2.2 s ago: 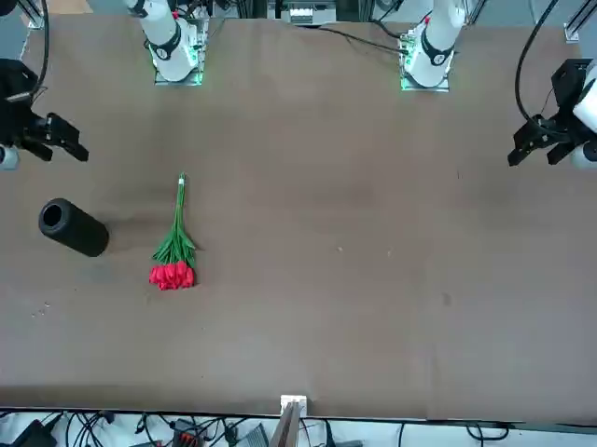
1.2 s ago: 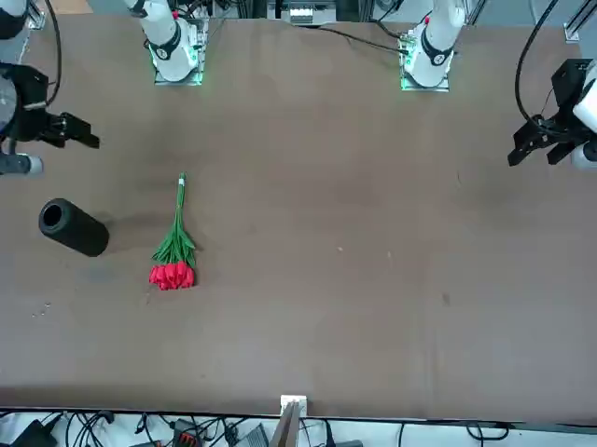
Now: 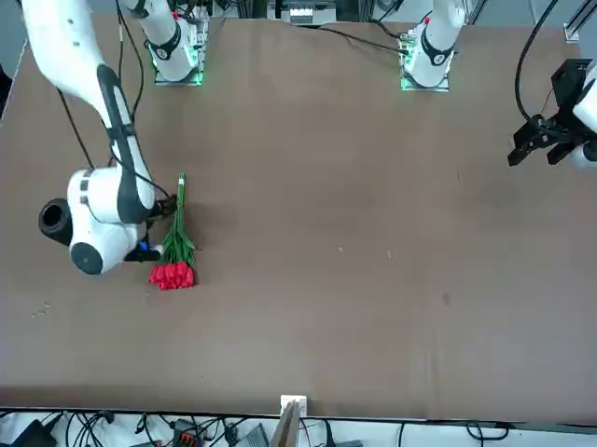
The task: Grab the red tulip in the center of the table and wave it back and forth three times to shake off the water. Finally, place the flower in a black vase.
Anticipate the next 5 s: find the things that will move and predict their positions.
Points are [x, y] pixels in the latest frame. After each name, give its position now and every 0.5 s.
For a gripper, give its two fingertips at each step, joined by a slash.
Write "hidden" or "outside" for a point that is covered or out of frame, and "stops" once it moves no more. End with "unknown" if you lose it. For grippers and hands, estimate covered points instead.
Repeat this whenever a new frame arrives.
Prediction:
red tulip bouquet: [174, 246] [174, 246] [174, 246] [174, 246] [172, 247] [132, 258] [49, 259] hidden hidden [30, 237] [33, 213]
left gripper: [179, 200]/[162, 210] [188, 217]/[168, 223] [189, 222]/[171, 226] [186, 225]/[172, 228] [182, 229]/[172, 230] [152, 233]/[143, 231] [80, 233]/[73, 226] outside outside [76, 217]/[69, 210] [82, 195]/[77, 187]

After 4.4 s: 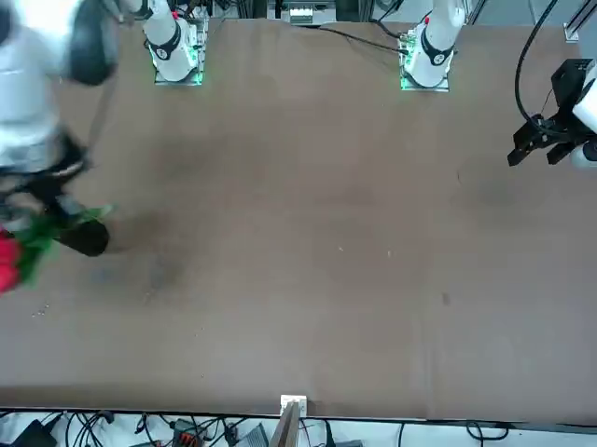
red tulip bouquet: [30, 243] [32, 219] [34, 207] hidden [44, 193] [56, 181] [26, 184] hidden [73, 185] [50, 174] hidden
left gripper: [75, 223]/[67, 215] [81, 201]/[75, 193] [84, 190]/[79, 182] outside [91, 183]/[87, 175] [109, 172]/[104, 163] [49, 178]/[45, 167] [5, 184]/[2, 173] [137, 167]/[132, 158] [112, 164]/[108, 154] [11, 177]/[7, 164]

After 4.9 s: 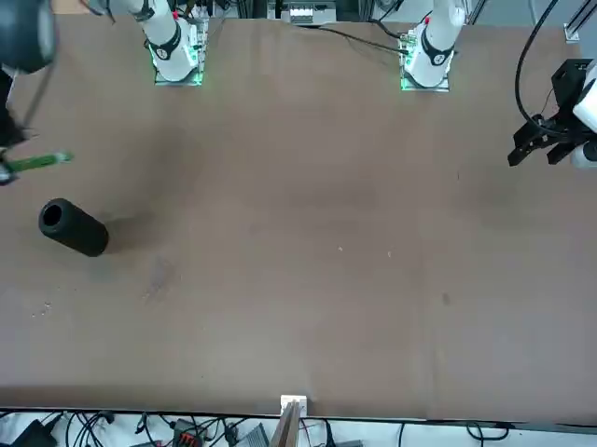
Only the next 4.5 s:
red tulip bouquet: hidden hidden hidden hidden [2, 205] [1, 206] [4, 197] [23, 207] [28, 208] [28, 208]
left gripper: [11, 177]/[7, 164] outside [4, 213]/[4, 205] [9, 218]/[9, 209] [16, 227]/[16, 215] [10, 233]/[12, 214] [45, 201]/[45, 190] [104, 186]/[99, 188] [107, 176]/[103, 181] [79, 163]/[48, 163]

